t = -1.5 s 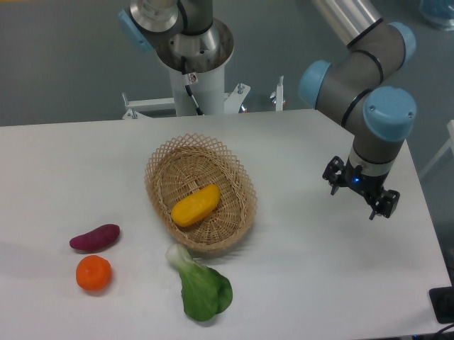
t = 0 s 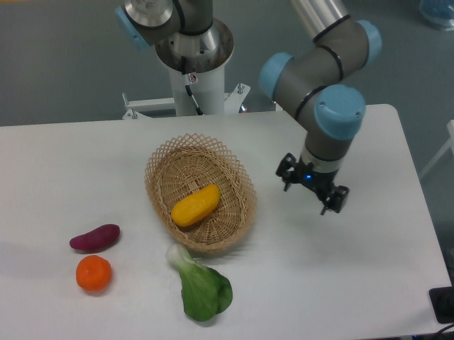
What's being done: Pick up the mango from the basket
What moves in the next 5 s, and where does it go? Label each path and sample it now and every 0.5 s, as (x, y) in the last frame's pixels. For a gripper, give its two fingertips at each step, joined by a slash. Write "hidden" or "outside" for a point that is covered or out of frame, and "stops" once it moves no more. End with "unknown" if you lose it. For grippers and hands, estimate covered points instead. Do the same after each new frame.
yellow mango: (195, 205) (195, 205) (195, 205) (195, 205) (195, 205) (195, 205) (202, 206) (225, 209) (256, 212) (306, 210) (348, 205)
gripper: (324, 209)/(290, 187) (264, 220)/(234, 196) (236, 215)/(207, 192) (216, 214)/(189, 190) (206, 216)/(179, 193) (205, 222)/(176, 201) (196, 217)/(183, 209) (213, 215)/(200, 207) (262, 224)/(246, 217) (310, 220)/(293, 212) (358, 215)/(340, 206)

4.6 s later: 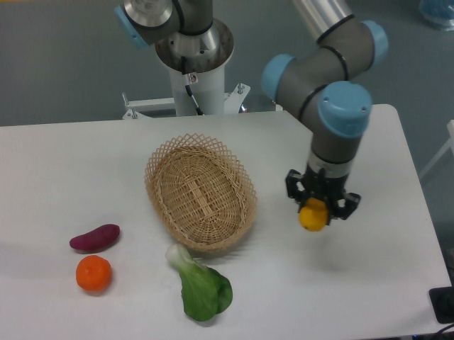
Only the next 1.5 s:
yellow mango: (317, 210) (354, 204) (376, 202) (383, 203)
gripper: (323, 220)/(305, 213) (364, 211)/(347, 203) (386, 213)/(369, 204) (391, 213)/(374, 203)

